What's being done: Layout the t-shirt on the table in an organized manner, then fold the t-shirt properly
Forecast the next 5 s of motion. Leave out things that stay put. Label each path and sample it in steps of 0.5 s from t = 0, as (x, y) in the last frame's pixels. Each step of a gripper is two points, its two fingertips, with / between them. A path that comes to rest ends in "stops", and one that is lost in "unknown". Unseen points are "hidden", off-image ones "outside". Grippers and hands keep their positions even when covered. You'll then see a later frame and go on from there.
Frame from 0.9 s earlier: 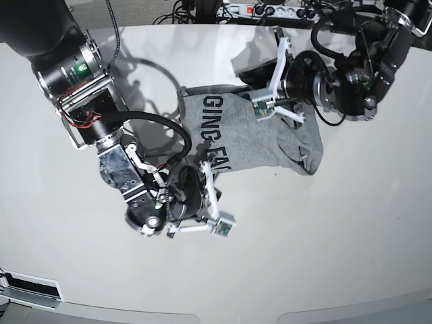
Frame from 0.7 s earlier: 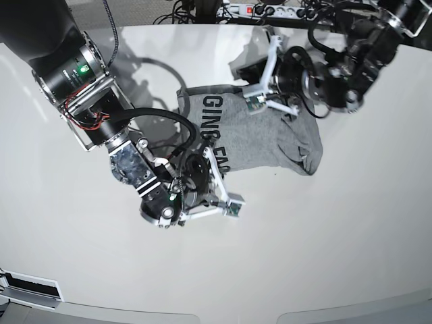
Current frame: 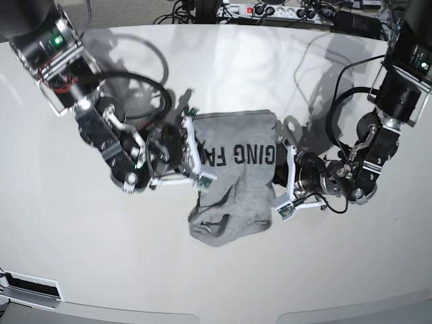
robot's left gripper: (278, 176)/(278, 175) (279, 205)/(279, 205) (293, 142)/(293, 142) (324, 52)/(323, 51) outside outside outside outside outside (278, 14)/(277, 13) (286, 18)/(286, 18)
robot's right gripper: (199, 145)/(198, 146) (177, 193)/(176, 194) (138, 144)/(137, 144) (95, 46)/(94, 46) outside outside outside outside outside (164, 13)/(163, 14) (165, 17)/(165, 17)

